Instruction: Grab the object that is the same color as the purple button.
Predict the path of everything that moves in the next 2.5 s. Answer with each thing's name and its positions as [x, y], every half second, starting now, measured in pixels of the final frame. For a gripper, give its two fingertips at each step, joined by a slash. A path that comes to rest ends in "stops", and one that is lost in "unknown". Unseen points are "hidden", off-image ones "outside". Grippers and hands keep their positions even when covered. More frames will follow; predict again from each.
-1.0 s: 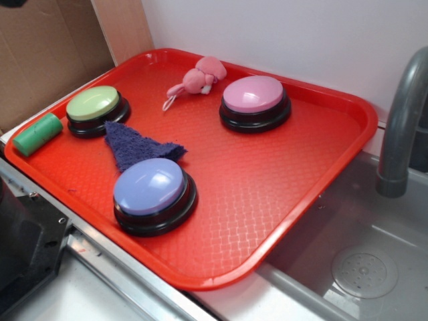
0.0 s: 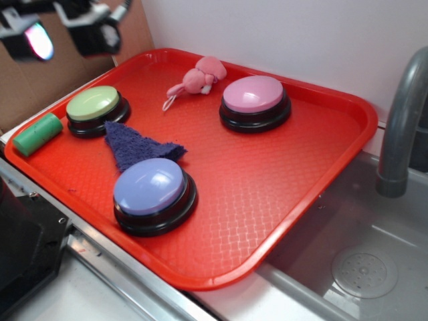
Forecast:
dark purple cloth: [139, 148] [139, 148] [139, 148] [141, 148] [141, 144] [138, 134]
robot's right gripper: [45, 59]/[99, 53] [98, 107]/[152, 90] [109, 142]/[156, 123] [114, 157]/[156, 137] [122, 153]/[148, 141] [127, 137]/[146, 132]

